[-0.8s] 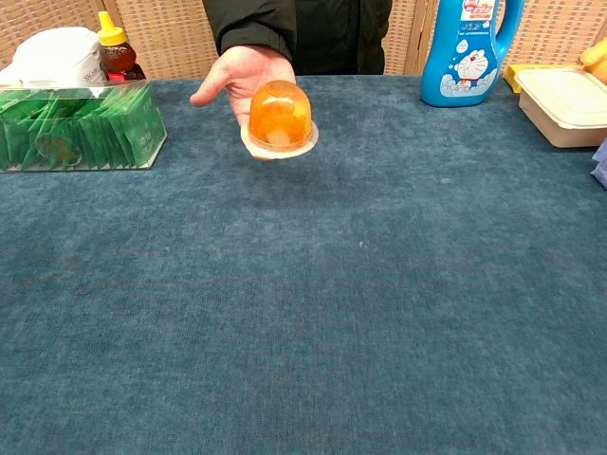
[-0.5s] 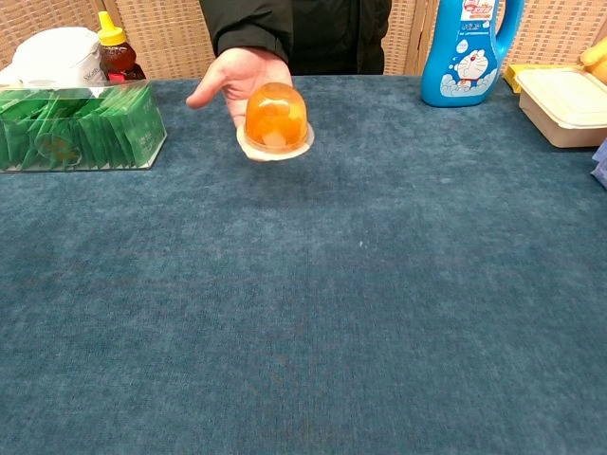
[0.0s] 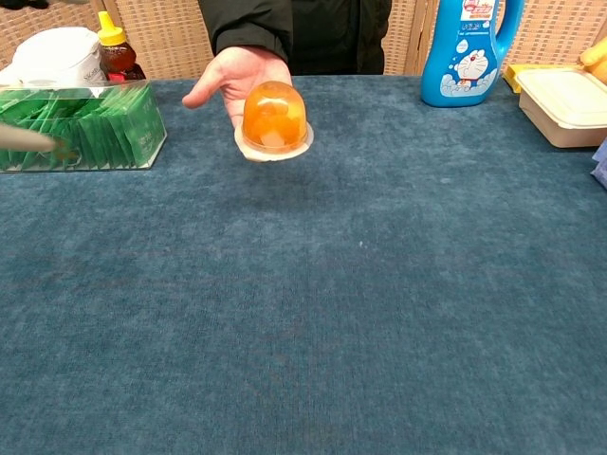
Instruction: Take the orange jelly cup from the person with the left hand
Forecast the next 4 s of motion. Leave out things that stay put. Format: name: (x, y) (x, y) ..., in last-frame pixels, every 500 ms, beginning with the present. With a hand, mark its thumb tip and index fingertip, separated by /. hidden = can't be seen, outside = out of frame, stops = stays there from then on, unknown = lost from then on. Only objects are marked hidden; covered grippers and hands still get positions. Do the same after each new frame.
orange jelly cup: (274, 121) (276, 113) (277, 107) (275, 98) (269, 106) (281, 89) (226, 105) (188, 138) (210, 215)
left robot hand: (57, 145)/(87, 0) (211, 137)/(250, 20) (252, 128)/(286, 30) (264, 125)/(291, 44) (268, 117)/(284, 72) (283, 100)/(290, 50) (224, 116)/(236, 63) (176, 144)/(196, 80) (176, 200)/(211, 108)
person's hand: (184, 102)/(253, 156) (185, 97)/(253, 149) (180, 93)/(256, 144) (176, 92)/(256, 134) (174, 87)/(251, 136) (176, 81)/(261, 124) (191, 84)/(276, 112) (201, 83)/(284, 97) (195, 69)/(269, 81)

